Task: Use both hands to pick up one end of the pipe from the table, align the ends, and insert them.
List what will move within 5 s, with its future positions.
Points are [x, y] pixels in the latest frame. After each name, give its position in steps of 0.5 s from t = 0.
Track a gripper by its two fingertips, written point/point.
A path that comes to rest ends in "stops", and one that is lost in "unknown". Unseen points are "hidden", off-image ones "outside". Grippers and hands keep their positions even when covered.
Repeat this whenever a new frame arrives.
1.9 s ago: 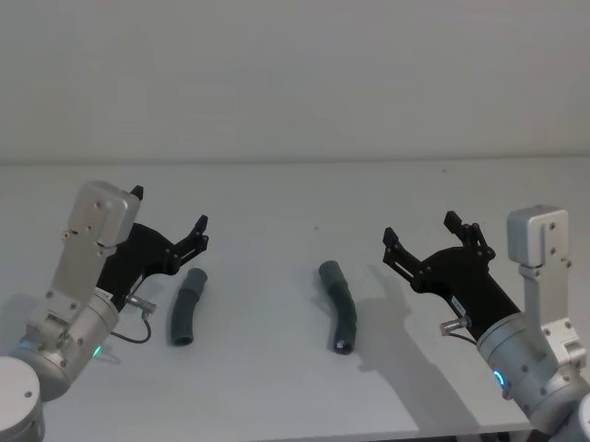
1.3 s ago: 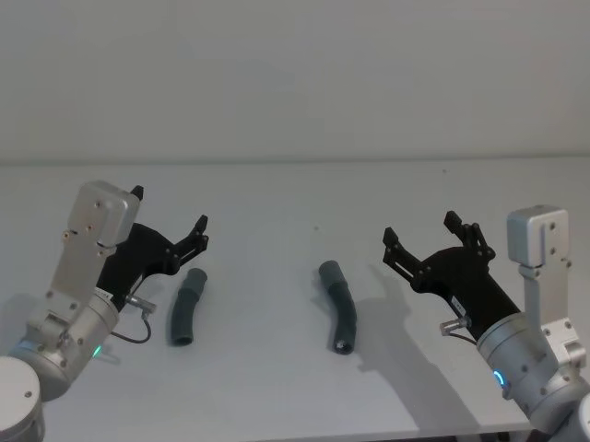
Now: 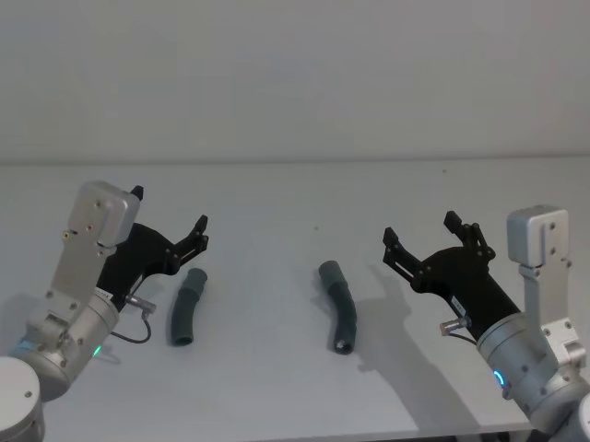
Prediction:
robot's left gripper: [143, 189]/[203, 218] [151, 195]/[210, 224] [166, 217]/[223, 244] [155, 246]/[214, 268] [150, 271]/[207, 292] [152, 279]/[208, 298] [163, 279]/[216, 299] [167, 280]/[220, 298] [167, 282]/[218, 299] [173, 283]/[210, 295] [176, 285]/[207, 295]

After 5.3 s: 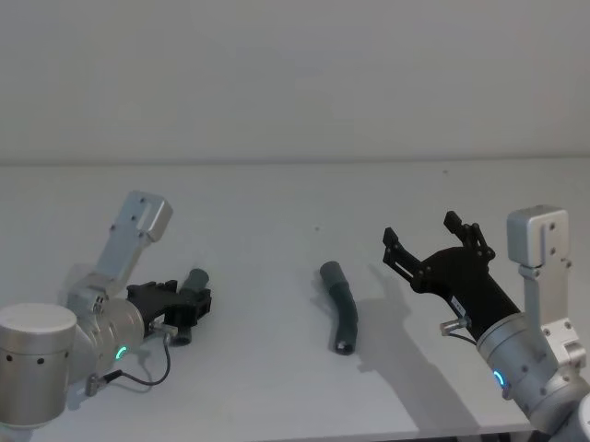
robot's right gripper: [388, 231]/[448, 213] [388, 231]/[448, 213] [385, 224]/[444, 204] [366, 208]/[422, 184] [345, 235]/[399, 207] [326, 274]/[378, 243] [326, 283]/[379, 254] [328, 295]/[380, 270] [325, 298]/[377, 274] stops

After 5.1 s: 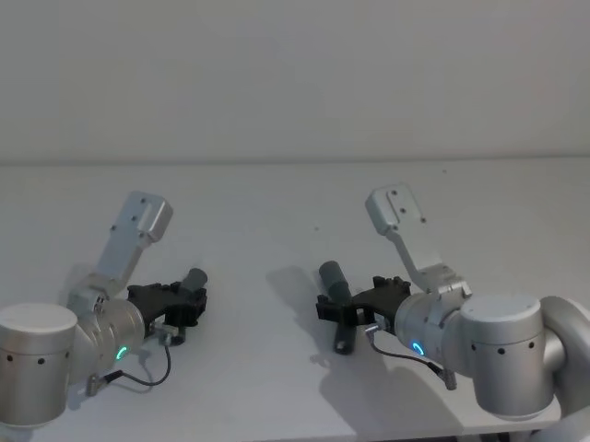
gray corrugated pipe with white connector: [186, 301] [186, 301] [186, 301] [186, 301] [186, 301] [186, 301] [187, 301] [198, 289] [216, 262] [226, 238] [235, 236]
gray corrugated pipe with socket: [342, 306] [342, 306] [342, 306] [342, 306] [342, 306] [346, 304] [350, 302] [356, 295] [369, 281] [380, 268] [384, 268]
robot's left gripper: [182, 288]/[200, 293] [182, 288]/[200, 293] [182, 288]/[200, 293] [182, 288]/[200, 293] [182, 288]/[200, 293] [182, 288]/[200, 293] [182, 288]/[200, 293] [195, 280]/[213, 287] [221, 239]/[239, 249] [232, 211]/[249, 225] [243, 221]/[255, 238]
robot's right gripper: [322, 300]/[375, 280] [323, 302]/[375, 282] [324, 304]/[376, 284] [324, 306]/[376, 287] [324, 307]/[376, 288] [335, 303]/[365, 292] [345, 300]/[356, 296] [349, 295]/[359, 291] [367, 273]/[376, 268] [378, 264]/[387, 257] [382, 271]/[389, 261]

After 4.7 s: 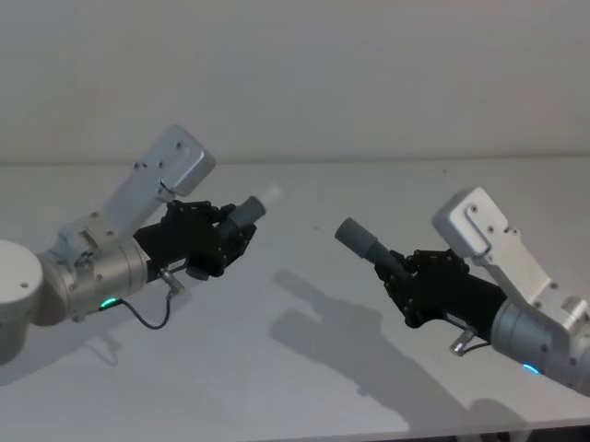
gray corrugated pipe with white connector: [230, 228] [238, 240] [249, 251] [250, 268] [246, 275] [240, 272] [241, 275] [245, 280] [248, 285] stops
gray corrugated pipe with socket: [384, 263] [384, 271] [378, 281] [373, 287] [373, 300] [376, 313] [374, 316] [372, 317] [369, 318] [371, 316] [370, 312]
robot's left gripper: [236, 212]/[251, 228] [247, 227]/[258, 245] [261, 241]/[267, 262] [262, 259]/[266, 281] [254, 268]/[256, 290] [250, 262]/[251, 285] [250, 270]/[250, 293] [252, 276]/[252, 299] stops
robot's right gripper: [380, 266]/[388, 258] [382, 275]/[389, 265] [377, 286]/[382, 275] [372, 293]/[377, 282] [372, 307]/[376, 295] [374, 322]/[377, 310] [371, 327]/[374, 315] [368, 329]/[371, 317] [367, 328]/[371, 316] [368, 324]/[371, 313] [367, 321]/[370, 309]

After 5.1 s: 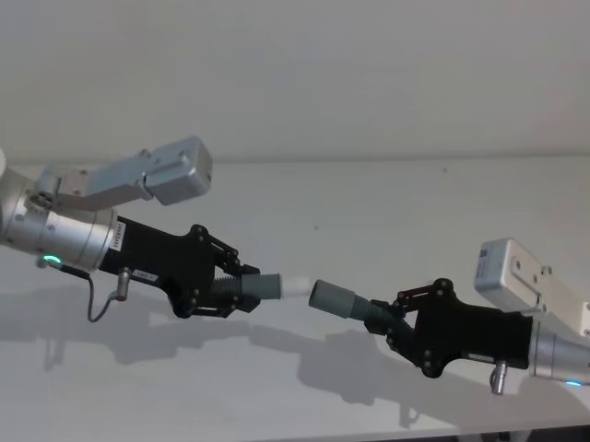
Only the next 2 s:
gray corrugated pipe with white connector: [247, 287] [249, 291] [247, 296] stops
gray corrugated pipe with socket: [370, 311] [366, 310] [360, 310] [354, 318] [352, 326]
robot's left gripper: [258, 279]/[257, 301] [260, 283]/[259, 305] [259, 291]/[257, 312] stops
robot's right gripper: [367, 321]/[370, 309] [363, 320]/[366, 309] [358, 319]/[361, 307] [352, 328]/[354, 316] [349, 339]/[350, 327]

